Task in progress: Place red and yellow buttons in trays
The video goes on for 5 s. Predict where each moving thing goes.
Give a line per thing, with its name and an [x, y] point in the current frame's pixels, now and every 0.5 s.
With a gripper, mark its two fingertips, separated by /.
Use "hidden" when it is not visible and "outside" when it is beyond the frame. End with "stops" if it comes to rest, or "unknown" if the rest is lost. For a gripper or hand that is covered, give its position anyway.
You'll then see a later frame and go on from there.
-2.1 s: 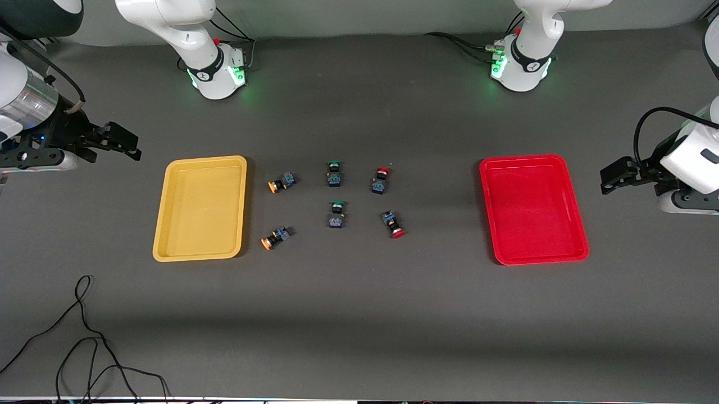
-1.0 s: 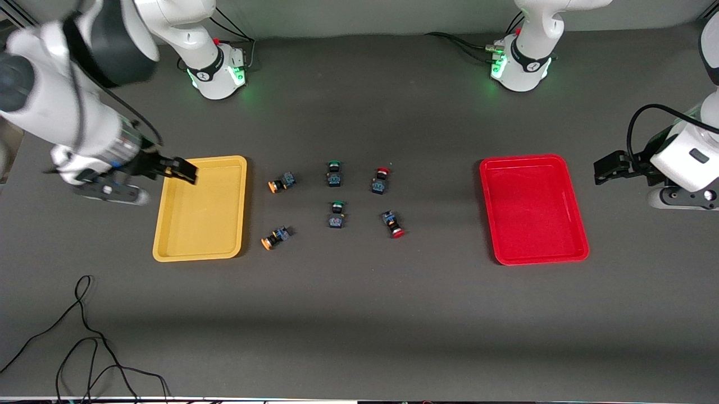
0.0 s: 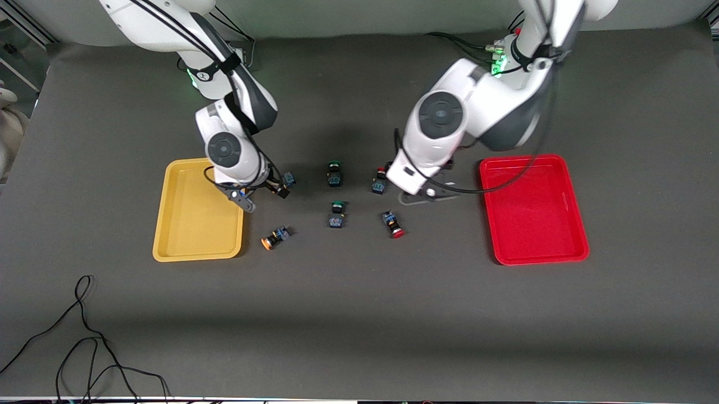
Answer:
yellow push button: [282, 182] [282, 182] [281, 182] [263, 181] [187, 175] [195, 183] [201, 189] [201, 190] [201, 190] hidden hidden
red push button: [380, 181] [380, 181] [380, 181] [380, 181] [380, 181] [380, 181] [380, 181] hidden hidden [524, 186] [523, 186]
robot's left gripper: [399, 179]/[435, 173] [367, 168]/[397, 162] [369, 173]/[397, 172] [365, 183]/[394, 184] [367, 184]/[392, 187] [373, 187]/[385, 188] [390, 194]/[403, 194] [470, 195]/[485, 195] [512, 193]/[525, 192] [526, 194]/[538, 191] [517, 192]/[531, 190]
robot's right gripper: [259, 174]/[281, 192] [273, 175]/[293, 193] [279, 180]/[289, 189] [262, 177]/[271, 185] [183, 174]/[194, 181] [195, 183]/[204, 189] [188, 184]/[207, 194] [191, 197]/[215, 215] [252, 224]/[273, 244] [265, 226]/[283, 245] [270, 232]/[276, 239]

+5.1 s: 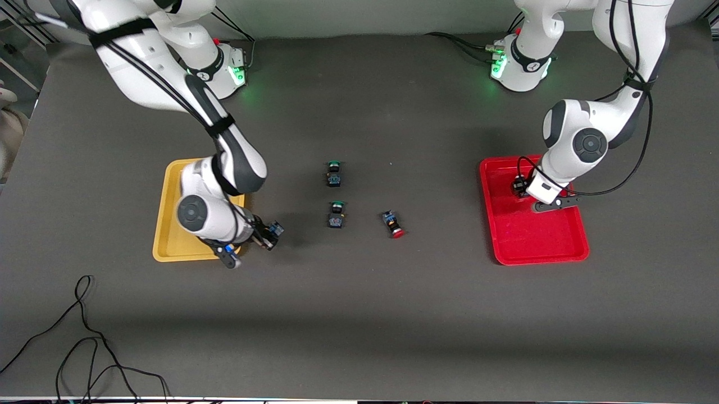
yellow push button: [270, 233] [203, 214] [197, 219] [193, 226] stops
red push button: [393, 224] [393, 224] [393, 224] [393, 224] [393, 224] [393, 224] [393, 224] hidden hidden hidden [559, 200]
robot's left gripper: [517, 194]/[533, 190] [542, 207]/[574, 198] [530, 210]/[562, 199] [464, 204]/[494, 187] [417, 201]/[446, 185] [380, 208]/[406, 193] [378, 225]/[402, 210] [385, 229]/[396, 222] [422, 226]/[432, 221] [531, 198]/[542, 196] [554, 201]/[564, 201]
robot's right gripper: [267, 230]/[274, 237] [200, 213]/[208, 220] [182, 223]/[190, 228] [191, 226]/[198, 230] [192, 226]/[200, 230] [187, 224]/[204, 233] [161, 218]/[187, 229] [128, 171]/[163, 176] [90, 148]/[131, 149] [102, 162]/[143, 162] [103, 160]/[144, 160]

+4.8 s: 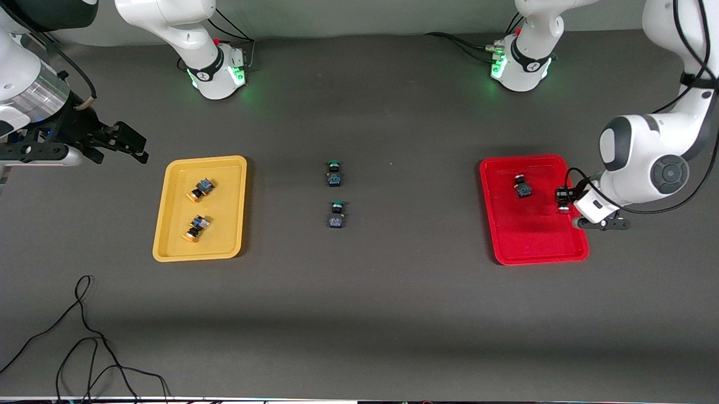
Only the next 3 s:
robot's left gripper: [557, 199]/[568, 199] [551, 202]/[571, 203] [599, 177]/[638, 180] [611, 146]/[656, 152] stops

